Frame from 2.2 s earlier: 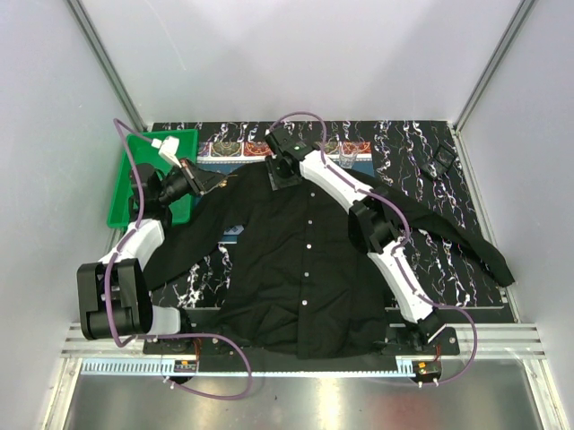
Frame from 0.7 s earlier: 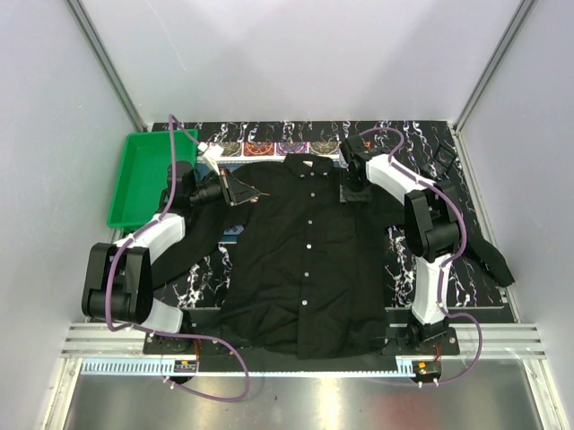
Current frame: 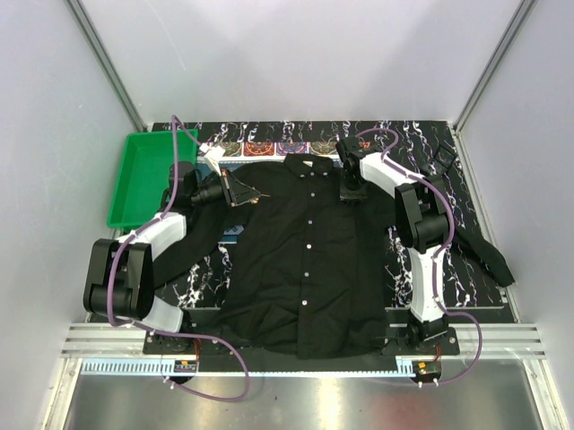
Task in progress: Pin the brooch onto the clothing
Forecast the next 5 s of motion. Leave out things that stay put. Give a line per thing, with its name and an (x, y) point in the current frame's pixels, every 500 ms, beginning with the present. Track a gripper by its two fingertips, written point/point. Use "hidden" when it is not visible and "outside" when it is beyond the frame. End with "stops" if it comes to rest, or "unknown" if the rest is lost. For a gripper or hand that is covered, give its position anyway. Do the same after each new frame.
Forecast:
gold brooch: (255, 201) (255, 201) (255, 201) (255, 201) (280, 199) (305, 199) (324, 202) (330, 201) (333, 198) stops
left gripper: (261, 193)/(260, 196) (261, 193)/(260, 196) (261, 194)/(260, 197) (261, 194)/(260, 197) (286, 193)/(285, 196) (313, 193)/(312, 196) (330, 196)/(329, 199) (337, 195)/(336, 197) (339, 192)/(338, 195) stops

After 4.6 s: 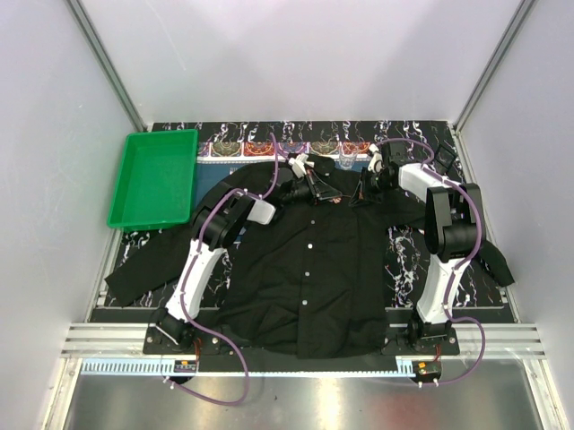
right gripper: (350, 205)/(364, 202) (350, 204)/(361, 202) (351, 201)/(358, 201) (351, 199)/(358, 200) (351, 197)/(358, 199) (352, 195)/(359, 199) (356, 194)/(363, 198) (360, 194)/(365, 199) (356, 195)/(361, 200) stops

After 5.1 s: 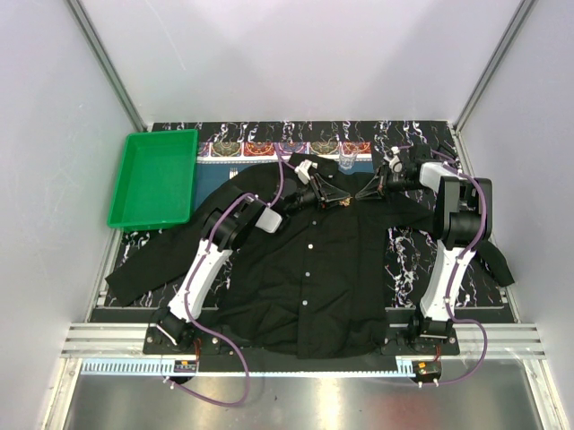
right gripper: (355, 196)/(357, 199) (357, 198)/(359, 201) (359, 198)/(361, 201) (359, 196)/(361, 199) (357, 196)/(359, 199) (359, 195)/(360, 198) (359, 194)/(361, 197) (360, 194)/(361, 196) (357, 193)/(359, 196) (368, 191)/(370, 193) (375, 189)/(377, 192)

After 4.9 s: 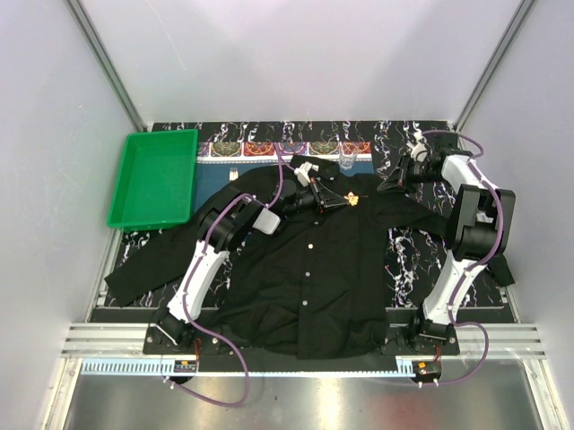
right gripper: (377, 188)/(378, 191) (369, 193)/(371, 195) (364, 196)/(366, 199) (367, 193)/(370, 198) (369, 189)/(373, 197) (365, 194)/(369, 199) (364, 195)/(368, 199) (364, 196)/(366, 199) (362, 197)/(364, 200) stops

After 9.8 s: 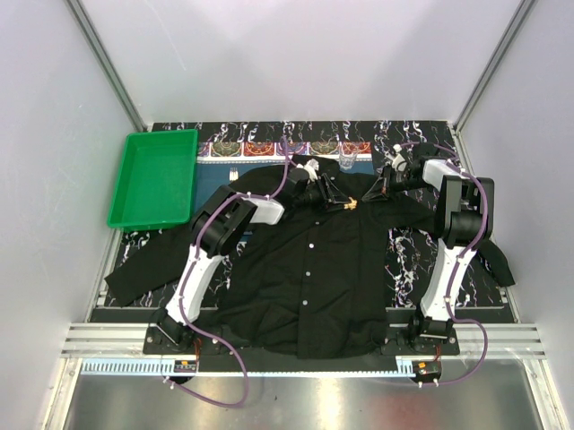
right gripper: (362, 198)/(364, 201) (363, 198)/(365, 201) (364, 199)/(366, 202) (365, 201)/(367, 203) (367, 204)/(369, 205) (366, 205)/(368, 206) (366, 206)/(368, 208) (363, 205)/(364, 207) (353, 200)/(355, 202) stops

